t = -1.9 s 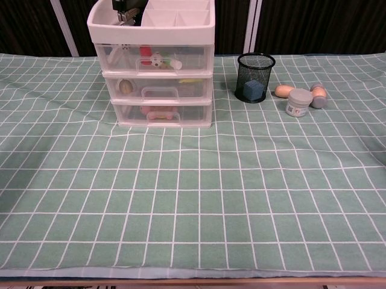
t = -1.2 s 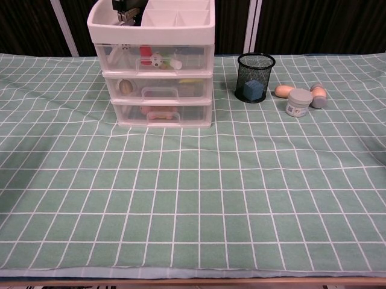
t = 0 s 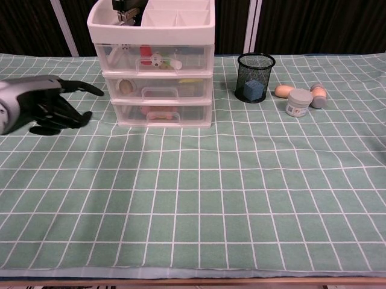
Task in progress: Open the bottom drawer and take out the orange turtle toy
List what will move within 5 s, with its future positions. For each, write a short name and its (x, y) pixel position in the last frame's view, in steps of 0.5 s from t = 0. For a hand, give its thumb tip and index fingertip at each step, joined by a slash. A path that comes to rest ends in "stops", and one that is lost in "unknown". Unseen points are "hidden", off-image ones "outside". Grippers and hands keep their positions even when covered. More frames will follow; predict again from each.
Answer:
orange turtle toy: (159, 111) (159, 111) (159, 111) (159, 111) (159, 111) (159, 111) (161, 112) (161, 117) (159, 121) stops
clear plastic drawer: (165, 104) (165, 104) (165, 104) (165, 104) (165, 104) (165, 103) (166, 104) (167, 108) (166, 113) stops
black five-fingered robot hand: (103, 94)/(91, 113) (162, 112)/(157, 123) (168, 118)/(167, 128) (168, 120)/(169, 128) (171, 120)/(173, 126) (175, 120)/(176, 125) (180, 120)/(179, 126) (180, 127)/(177, 134) (178, 133)/(173, 141) (173, 133)/(174, 143) (150, 122)/(154, 137)

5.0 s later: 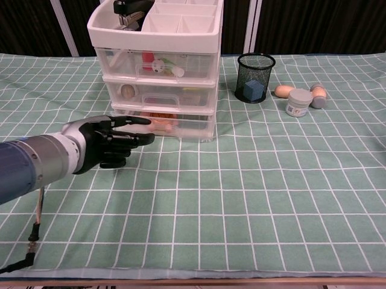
orange turtle toy: (159, 122) (159, 122) (159, 122) (159, 122) (159, 122) (151, 125) (136, 141) (128, 151) (125, 155) stops
clear plastic drawer: (166, 114) (166, 114) (166, 114) (166, 114) (166, 114) (160, 121) (147, 137) (139, 147) (136, 150) stops
white drawer organizer: (162, 68) (162, 68) (162, 68) (162, 68) (162, 68) (158, 69) (154, 70) stops
black five-fingered robot hand: (150, 122)/(154, 137) (115, 92)/(113, 120) (130, 92)/(118, 121) (132, 106)/(119, 133) (135, 115)/(124, 142) (120, 128)/(110, 144) (99, 141)/(89, 155) (89, 152)/(77, 167) (94, 136)/(77, 171) (118, 118)/(105, 144) (127, 127)/(117, 145)

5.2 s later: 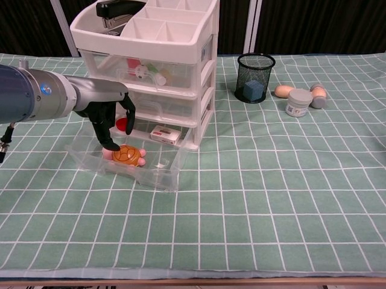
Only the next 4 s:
orange turtle toy: (125, 155) (125, 155) (125, 156) (130, 144) (113, 107) (67, 146) (49, 180) (49, 191) (49, 191)
black five-fingered robot hand: (128, 133)/(119, 149) (119, 141)/(112, 155) (118, 147)/(113, 160) (122, 134)/(116, 142) (105, 94)/(98, 105) (59, 134)/(50, 145) (40, 159)/(28, 179) (40, 160)/(23, 190) outside

